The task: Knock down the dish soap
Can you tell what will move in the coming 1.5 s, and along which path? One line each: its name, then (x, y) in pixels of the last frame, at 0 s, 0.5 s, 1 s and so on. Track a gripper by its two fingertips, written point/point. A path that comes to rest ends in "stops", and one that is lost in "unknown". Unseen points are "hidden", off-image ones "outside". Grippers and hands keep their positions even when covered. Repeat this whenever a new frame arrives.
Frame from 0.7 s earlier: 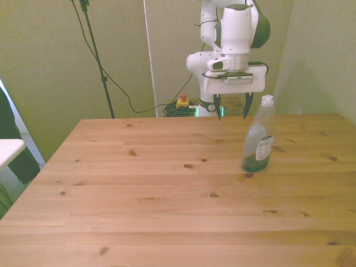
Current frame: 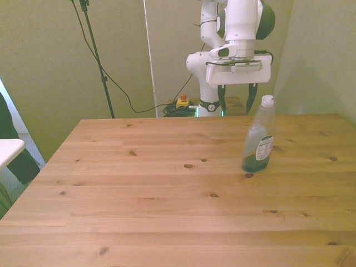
clear bottle of green dish soap: (259, 139) (259, 139) (260, 139) (281, 167)
robot gripper: (225, 115)/(247, 113) (234, 115)/(247, 115) (246, 120)/(250, 120) (264, 138)/(266, 138)

